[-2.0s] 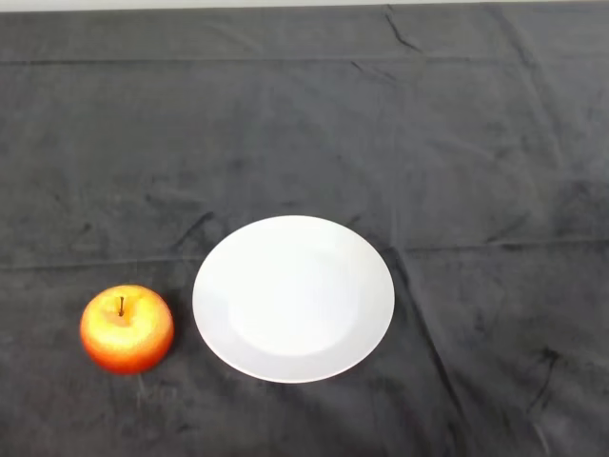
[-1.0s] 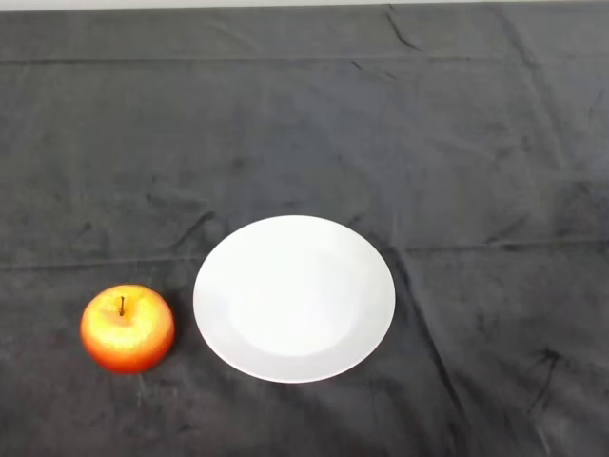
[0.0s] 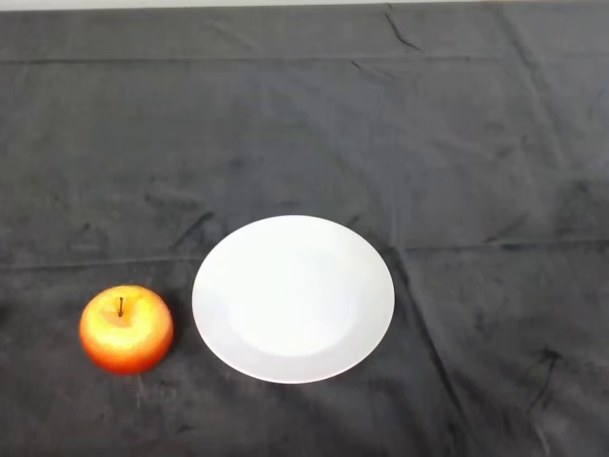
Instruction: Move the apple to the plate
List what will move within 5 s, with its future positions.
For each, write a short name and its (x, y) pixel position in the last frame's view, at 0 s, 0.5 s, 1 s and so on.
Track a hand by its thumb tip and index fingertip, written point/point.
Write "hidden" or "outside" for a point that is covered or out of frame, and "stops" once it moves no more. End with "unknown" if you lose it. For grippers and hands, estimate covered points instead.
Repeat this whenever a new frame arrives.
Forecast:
red and yellow apple: (127, 329) (127, 329) (127, 329) (127, 329) (127, 329) (127, 329) (151, 323) (150, 311) (113, 288) (102, 212) (185, 194)
black robot hand: outside (10, 347)/(0, 205) (35, 351)/(0, 195) (70, 414)/(60, 219) (101, 425)/(107, 236) (133, 418)/(143, 231) (178, 382)/(207, 256) (176, 368)/(210, 275) (142, 345)/(174, 251) (144, 266)/(149, 168) (231, 238)/(227, 143)

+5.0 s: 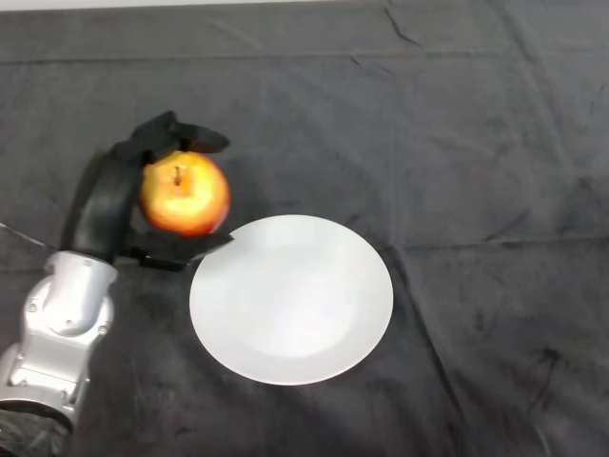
red and yellow apple: (185, 194) (264, 228) (303, 268) (304, 287) (303, 279) stops
black robot hand: (231, 238)/(227, 143) (302, 276)/(311, 183) (335, 319)/(357, 228) (333, 340)/(360, 253) (333, 338)/(350, 192) (321, 341)/(328, 168) (249, 318)/(240, 125) (188, 259)/(146, 47) (102, 208)/(0, 10) outside outside

